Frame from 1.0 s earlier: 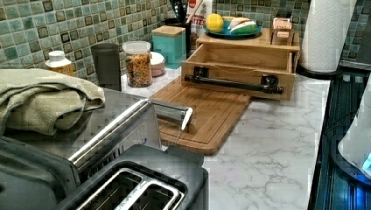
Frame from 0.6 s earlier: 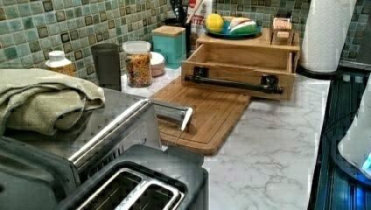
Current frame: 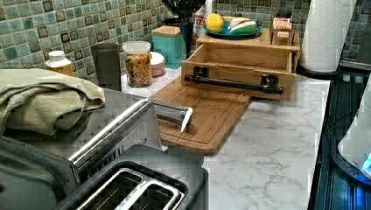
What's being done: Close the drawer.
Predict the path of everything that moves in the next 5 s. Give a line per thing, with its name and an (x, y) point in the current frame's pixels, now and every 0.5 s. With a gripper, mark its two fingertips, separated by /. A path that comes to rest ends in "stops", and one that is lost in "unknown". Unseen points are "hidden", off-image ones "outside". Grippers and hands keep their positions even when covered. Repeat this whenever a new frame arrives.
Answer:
wooden drawer with black handle: (241, 68) (241, 68) (241, 68) (241, 68) (241, 68) (242, 65) (245, 57) (247, 52) stops
black robot gripper: (187, 49)/(190, 48) (198, 72)/(202, 70) (207, 84)/(211, 83) (209, 90)/(213, 90) (216, 96)/(220, 95) (220, 90)/(224, 89) (226, 79)/(230, 79) (228, 72)/(232, 72) stops

